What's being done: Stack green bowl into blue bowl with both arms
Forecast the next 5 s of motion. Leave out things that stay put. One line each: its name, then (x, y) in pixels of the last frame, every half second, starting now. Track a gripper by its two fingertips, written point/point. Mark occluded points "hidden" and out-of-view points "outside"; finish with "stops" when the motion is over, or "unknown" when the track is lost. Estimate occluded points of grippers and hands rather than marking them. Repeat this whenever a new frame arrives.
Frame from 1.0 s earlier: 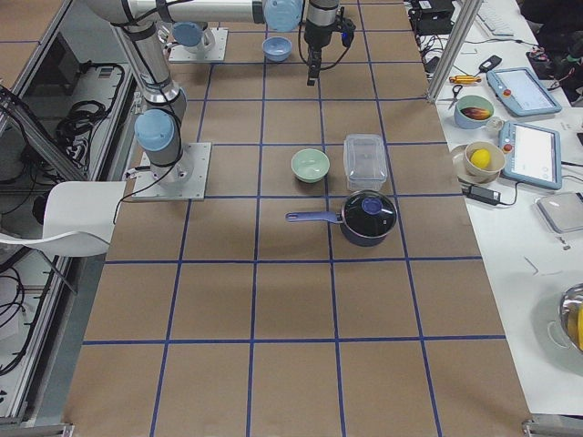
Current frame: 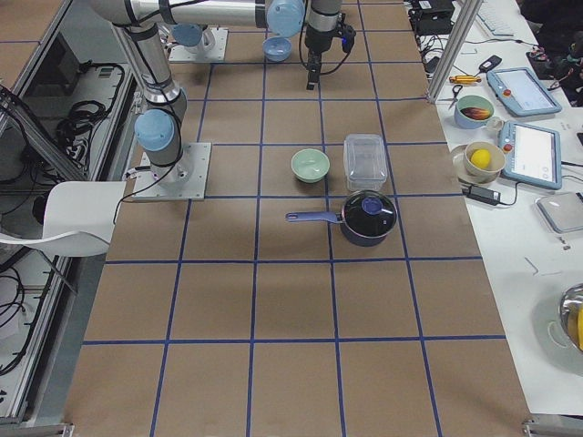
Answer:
green bowl: (310, 165) (310, 165) (310, 165) (310, 165) (310, 165) (312, 161) (315, 155) (323, 139) (330, 123) (333, 91) (331, 85)
blue bowl: (277, 48) (277, 48) (277, 48) (286, 44) (295, 40) (313, 61) (329, 79) hidden hidden hidden hidden
left gripper: outside outside (277, 61)/(278, 56) (286, 57)/(286, 53) (295, 52)/(295, 49) (314, 73)/(314, 70) (332, 87)/(332, 84) (336, 66)/(336, 62) (341, 44)/(341, 41) outside outside
right gripper: (310, 89)/(313, 85) (320, 123)/(323, 118) (333, 163)/(335, 158) (327, 174)/(327, 168) (319, 184)/(318, 178) (320, 180)/(318, 176) (322, 173)/(321, 170) (329, 156)/(329, 153) (337, 139)/(336, 136) (338, 105)/(337, 103) (336, 98)/(335, 96)

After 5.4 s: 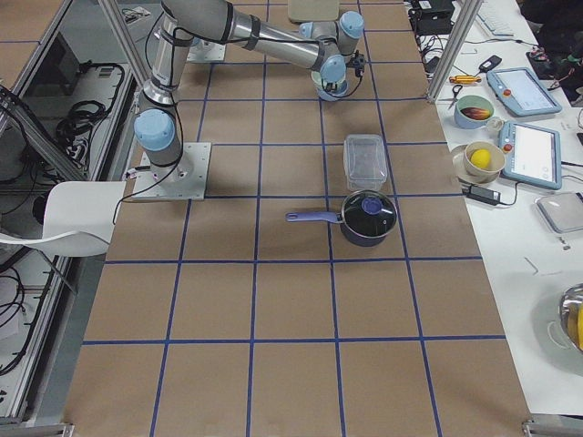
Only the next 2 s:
right gripper: (334, 93)/(333, 90) (338, 92)/(337, 88) (341, 91)/(340, 86) (327, 90)/(327, 85) (312, 89)/(314, 85)

